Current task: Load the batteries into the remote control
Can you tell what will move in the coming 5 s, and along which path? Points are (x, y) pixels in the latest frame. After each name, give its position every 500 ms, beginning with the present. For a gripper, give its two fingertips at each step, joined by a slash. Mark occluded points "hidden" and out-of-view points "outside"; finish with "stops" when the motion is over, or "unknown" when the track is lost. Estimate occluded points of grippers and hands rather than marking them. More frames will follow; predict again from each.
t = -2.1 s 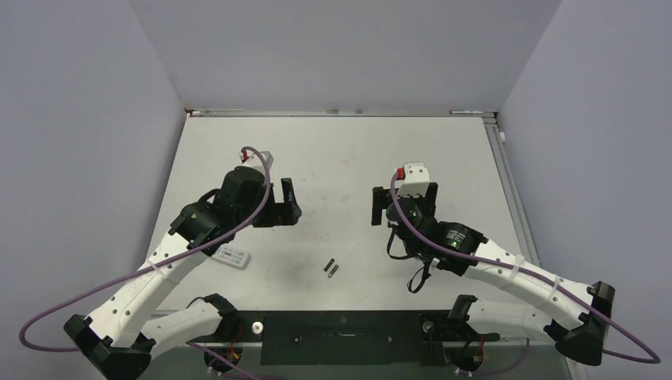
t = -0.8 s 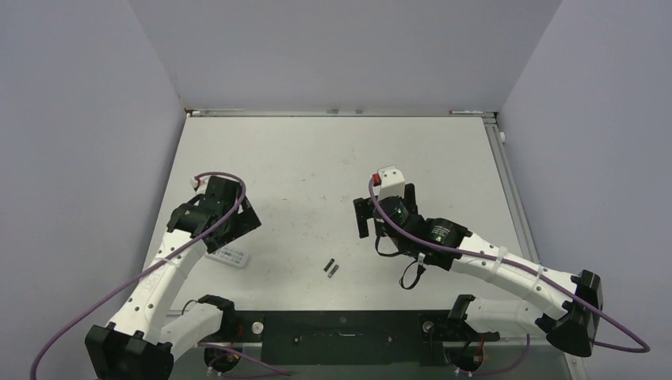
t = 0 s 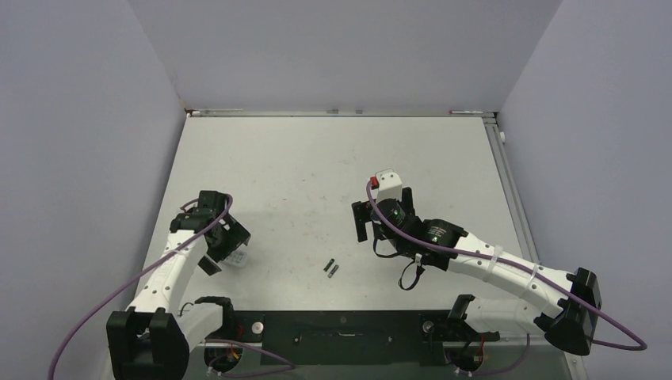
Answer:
white remote control: (228, 255) (228, 255) (228, 255) (228, 255) (228, 257) (229, 257) (240, 247) (254, 237) (272, 227) (291, 222) (300, 222)
robot's left gripper: (221, 268)/(244, 246) (220, 268)/(241, 244) (223, 271)/(242, 248) (224, 270)/(240, 251) (226, 267)/(235, 256) (228, 266)/(237, 255) (242, 254)/(250, 243) (258, 245)/(266, 234) (277, 233)/(283, 222) (294, 227)/(300, 215) (307, 226)/(313, 215)
robot's right gripper: (358, 221)/(388, 213) (358, 221)/(387, 213) (360, 223)/(389, 215) (361, 224)/(390, 216) (362, 224)/(392, 216) (364, 224)/(394, 217) (361, 224)/(392, 217) (345, 226)/(374, 220) (316, 234)/(342, 227) (302, 232)/(324, 227) (303, 229)/(318, 226)

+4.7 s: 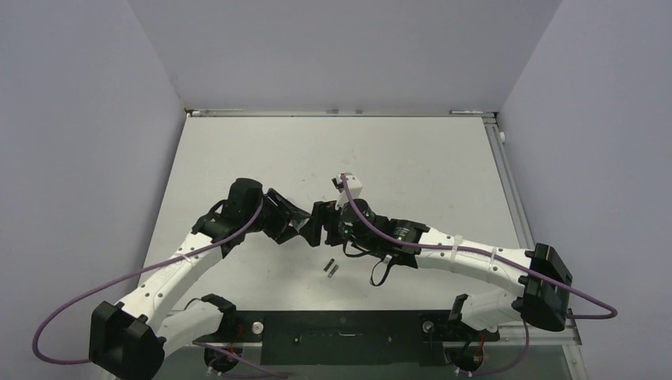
white remote control: (297, 222) (302, 222) (308, 223) (315, 223) (323, 228) (328, 237) (329, 241) (327, 244) (327, 246) (324, 243) (321, 237)
robot's left gripper: (302, 228)/(309, 216) (310, 227)/(315, 215) (312, 226)/(318, 214) (314, 224)/(320, 211) (318, 226)/(327, 208) (313, 226)/(322, 207) (313, 234)/(321, 217) (316, 232)/(319, 225) (318, 234)/(320, 229) (318, 231)/(319, 227) (307, 224)/(308, 220)
robot's right gripper: (302, 230)/(321, 227) (305, 227)/(317, 225) (312, 224)/(316, 224) (314, 222)/(319, 221) (332, 229)/(337, 226) (339, 248)/(343, 243) (340, 250)/(343, 245) (339, 254)/(342, 250) (340, 257)/(342, 253) (341, 262)/(351, 246) (345, 249)/(360, 231)

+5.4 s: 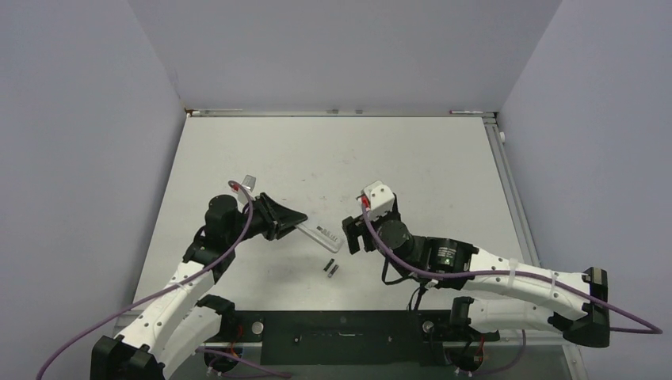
white remote control: (318, 232) (317, 225) (317, 218) (317, 213) (318, 210) (323, 209) (329, 213) (328, 221) stops
white battery cover: (331, 238) (331, 230) (331, 222) (330, 217) (331, 214) (335, 213) (341, 216) (341, 222) stops
robot's left gripper: (305, 218)/(306, 216) (303, 210)/(303, 208) (301, 202)/(301, 200) (300, 199)/(300, 198) (300, 197)/(299, 195) (305, 204)/(304, 200) (312, 212)/(311, 208) (315, 220)/(314, 219) stops
robot's right gripper: (344, 224)/(366, 213) (348, 217)/(366, 217) (342, 221)/(350, 225) (334, 214)/(337, 218) (332, 212)/(333, 213) (337, 214)/(338, 214) (342, 215)/(343, 215) (339, 221)/(340, 221) stops

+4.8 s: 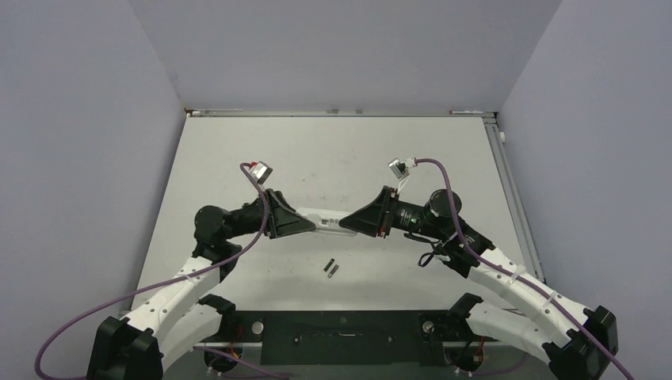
white remote control: (327, 222) (328, 222) (329, 224) (328, 225) (325, 225) (322, 229) (320, 232) (319, 236) stops
white battery cover: (340, 223) (342, 223) (342, 225) (341, 226) (339, 226) (336, 228) (334, 230) (333, 234) stops
robot's left gripper: (318, 223)/(315, 224) (319, 224)/(316, 224) (319, 224)/(318, 224) (318, 224)/(317, 225) (317, 225)/(318, 225) (315, 228)/(316, 228) (314, 231)/(316, 230) (314, 234)/(316, 232) stops
robot's right gripper: (342, 221)/(343, 220) (342, 222)/(343, 221) (342, 224)/(343, 223) (341, 224)/(344, 222) (344, 223)/(355, 220) (348, 224)/(360, 220) (341, 226)/(351, 225) (330, 231)/(342, 231) (327, 233)/(340, 233) stops

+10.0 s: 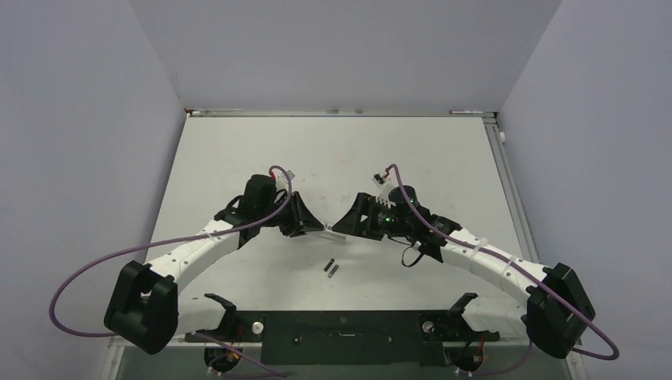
white remote control: (324, 231) (330, 224) (324, 217) (320, 219) (318, 233) (320, 242) stops
white battery cover: (337, 232) (376, 248) (387, 252) (387, 252) hidden hidden hidden hidden hidden hidden hidden
robot's left gripper: (320, 228)/(323, 227) (324, 222)/(327, 221) (320, 215)/(323, 214) (318, 217)/(320, 216) (316, 233)/(318, 231) (317, 242)/(319, 240) (316, 244)/(321, 241) (307, 247)/(321, 239) (291, 253)/(310, 244) (285, 253)/(305, 246) (285, 248)/(304, 241)
robot's right gripper: (335, 228)/(348, 232) (346, 226)/(358, 231) (352, 229)/(365, 234) (358, 236)/(373, 239) (349, 256)/(367, 253) (350, 265)/(368, 260) (350, 267)/(368, 262) (349, 268)/(368, 262) (344, 271)/(364, 265) (337, 269)/(354, 266) (338, 264)/(349, 263)

